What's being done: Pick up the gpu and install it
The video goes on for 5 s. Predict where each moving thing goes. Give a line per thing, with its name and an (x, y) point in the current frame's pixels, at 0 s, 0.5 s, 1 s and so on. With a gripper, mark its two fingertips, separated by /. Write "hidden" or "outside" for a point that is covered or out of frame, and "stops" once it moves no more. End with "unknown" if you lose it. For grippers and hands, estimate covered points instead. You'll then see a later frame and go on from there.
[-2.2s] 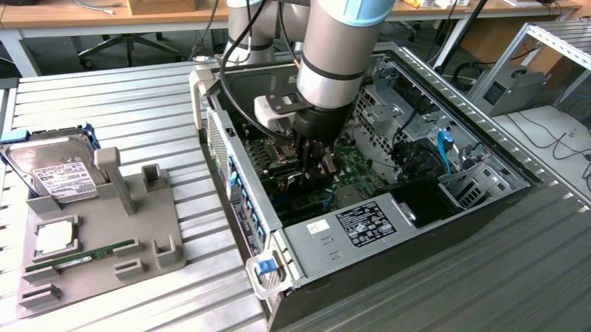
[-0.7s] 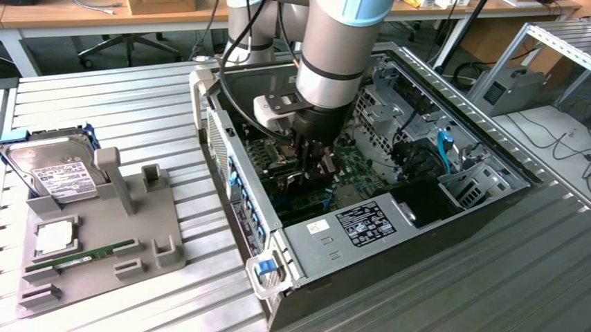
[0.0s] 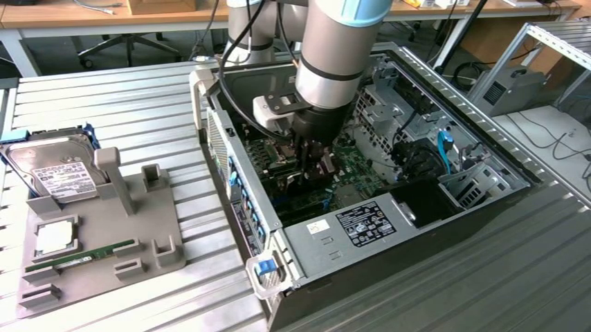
gripper: (298, 171)/(302, 179) (298, 172)/(302, 179) (298, 172)/(302, 179) (295, 166)/(305, 184) (295, 164)/(306, 186) (295, 164)/(306, 186) (295, 162)/(306, 184) (295, 159)/(307, 181) (296, 152)/(308, 175) (296, 149)/(308, 171) (297, 145)/(309, 168)

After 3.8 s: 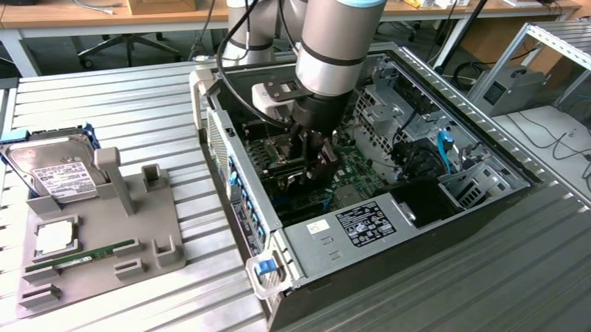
gripper: (295, 155)/(307, 177) (296, 150)/(308, 173) (297, 146)/(309, 169) (297, 145)/(309, 167) (297, 145)/(309, 167) (297, 145)/(309, 167) (302, 156)/(303, 158) (295, 161)/(295, 161) (294, 164)/(294, 165) stops

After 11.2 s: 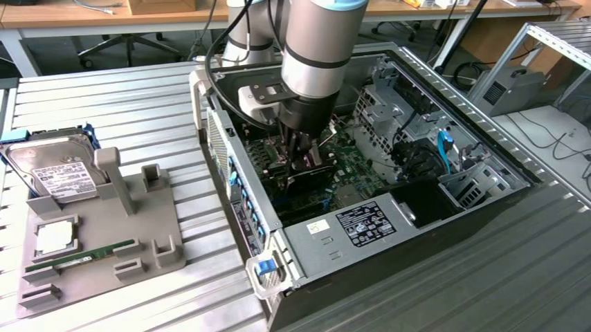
gripper: (291, 169)/(291, 170) (291, 170)/(291, 170) (290, 170)/(291, 170) (290, 170)/(291, 170) (290, 170)/(291, 171) (290, 170)/(291, 171) (290, 170)/(291, 170) (291, 167)/(291, 167) (294, 164)/(294, 164) (297, 161)/(297, 161) (299, 156)/(299, 156)

